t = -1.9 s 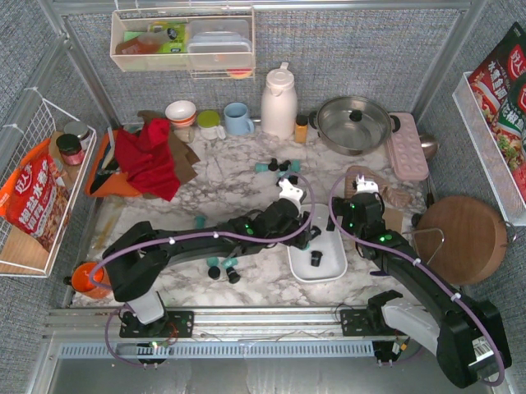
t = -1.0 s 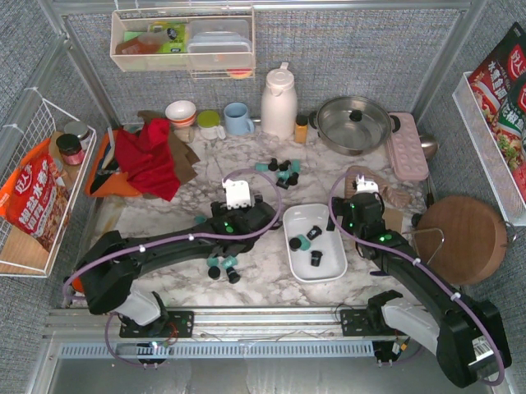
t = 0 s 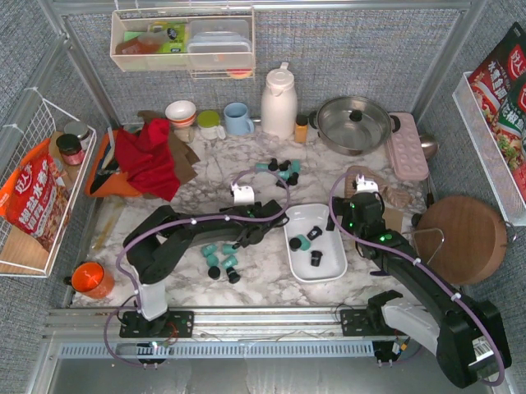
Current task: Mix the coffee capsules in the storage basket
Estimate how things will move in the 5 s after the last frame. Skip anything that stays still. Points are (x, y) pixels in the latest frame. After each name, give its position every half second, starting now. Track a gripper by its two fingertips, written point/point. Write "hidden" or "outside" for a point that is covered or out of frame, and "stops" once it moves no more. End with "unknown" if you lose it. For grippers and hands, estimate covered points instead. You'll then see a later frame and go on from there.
robot's left gripper: (227, 230)/(251, 225) (231, 227)/(251, 223) (230, 229)/(247, 225) (229, 228)/(244, 225) (258, 211)/(273, 210) (291, 215)/(305, 220) (295, 216)/(312, 221) (253, 205)/(273, 204) (215, 212)/(237, 206) (208, 225)/(232, 217) (215, 226)/(235, 218)

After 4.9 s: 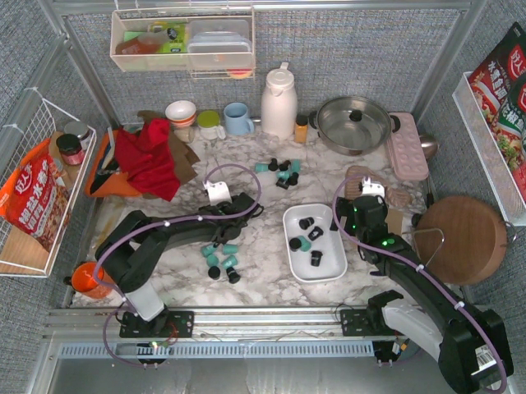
robot's left gripper: (213, 226)/(235, 218) (218, 225)/(232, 220) (234, 212)/(249, 209) (282, 207)/(297, 210) (296, 217)/(314, 223) (271, 204)/(295, 208) (214, 193)/(244, 194) (180, 202)/(211, 205) (174, 201)/(207, 203) stops
robot's right gripper: (335, 215)/(363, 219) (335, 215)/(363, 219) (335, 216)/(362, 219) (335, 216)/(362, 219) (336, 215)/(364, 218) (335, 206)/(362, 209) (318, 183)/(340, 184) (297, 159)/(310, 158) (291, 163)/(304, 162) (290, 161)/(301, 160) (294, 161)/(301, 160)

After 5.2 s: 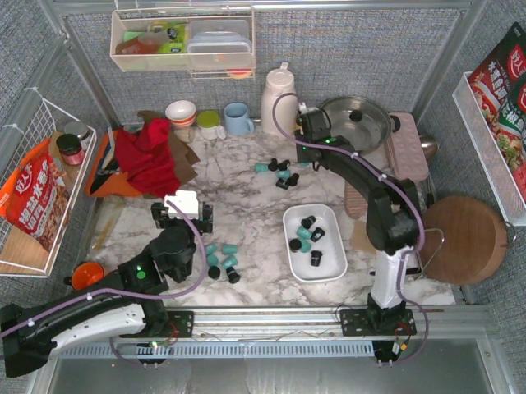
teal coffee capsule: (304, 160) hidden (319, 219) (320, 220) (320, 220) (320, 220) (320, 220) (320, 220) (320, 220) (320, 220) hidden
black coffee capsule: (293, 179) (293, 179) (293, 179) (293, 179) (293, 179) (293, 179) (293, 179) (294, 177) (300, 179) (307, 185) hidden
robot's right gripper: (301, 155)/(308, 154) (313, 195)/(321, 194) (313, 218)/(328, 216) (297, 186)/(312, 182) (289, 177)/(301, 166) (290, 183)/(301, 171) (290, 184)/(299, 173) (291, 182)/(297, 175) (296, 179)/(303, 172) (304, 200)/(313, 194) (310, 233)/(321, 226)

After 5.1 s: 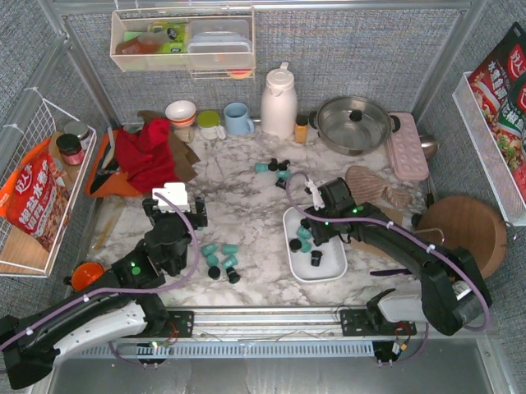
robot's left gripper: (165, 198)/(198, 196) (167, 197)/(200, 196) (166, 196)/(197, 192) (179, 220)/(204, 212) (189, 224)/(206, 218) (193, 224)/(207, 220) (192, 228)/(203, 224) (199, 217)/(208, 215) (270, 199)/(278, 201) (289, 208)/(305, 212) (259, 217)/(277, 217)
robot's right gripper: (313, 234)/(325, 228) (309, 231)/(325, 224) (318, 224)/(337, 217) (323, 223)/(342, 216) (321, 224)/(340, 217) (321, 224)/(340, 217) (321, 225)/(339, 217) (322, 226)/(340, 219) (332, 223)/(352, 219) (336, 221)/(357, 218) (336, 221)/(357, 219)

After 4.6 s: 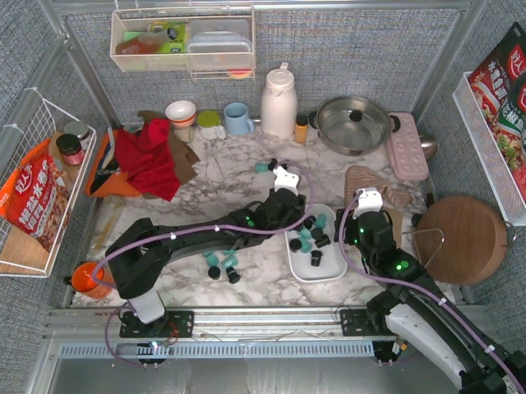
teal coffee capsule: (229, 249) hidden hidden hidden hidden hidden hidden hidden hidden hidden (315, 245)
robot's left gripper: (288, 210)/(305, 215) (252, 221)/(270, 221) (215, 243)/(238, 239) (219, 243)/(242, 241) (221, 247)/(242, 245) (223, 248)/(238, 247) (239, 228)/(254, 227) (299, 213)/(314, 218) (299, 232)/(323, 243) (256, 213)/(287, 216) (189, 211)/(222, 207)
robot's right gripper: (336, 221)/(357, 218) (336, 221)/(357, 219) (335, 221)/(357, 219) (334, 222)/(357, 219) (332, 222)/(357, 218) (332, 221)/(361, 218) (334, 220)/(364, 218) (341, 218)/(370, 221) (345, 216)/(375, 221) (343, 218)/(373, 222) (330, 216)/(359, 215)

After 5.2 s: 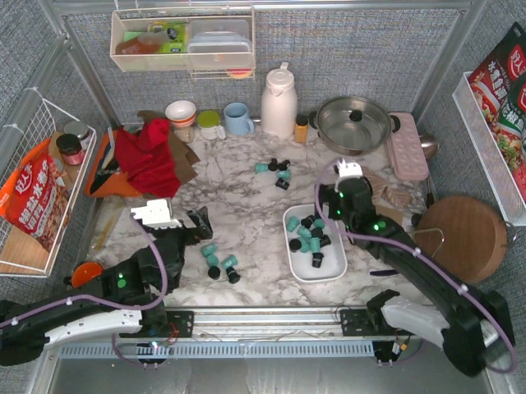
black coffee capsule: (282, 183) (282, 183) (282, 183) hidden hidden hidden hidden hidden hidden (327, 254) (328, 254)
robot's left gripper: (173, 210)/(206, 207) (171, 213)/(204, 214) (153, 219)/(182, 216) (150, 220)/(178, 216) (151, 220)/(179, 216) (151, 220)/(179, 216) (151, 220)/(179, 216) (154, 220)/(183, 217) (161, 220)/(192, 218) (181, 233)/(212, 234) (200, 263)/(225, 262)
robot's right gripper: (316, 201)/(345, 198) (276, 171)/(301, 169) (271, 173)/(293, 178) (275, 179)/(294, 185) (279, 182)/(291, 186) (281, 175)/(292, 177) (297, 193)/(310, 193) (324, 232)/(339, 232) (318, 242)/(345, 242) (333, 235)/(364, 236) (358, 237)/(387, 245)

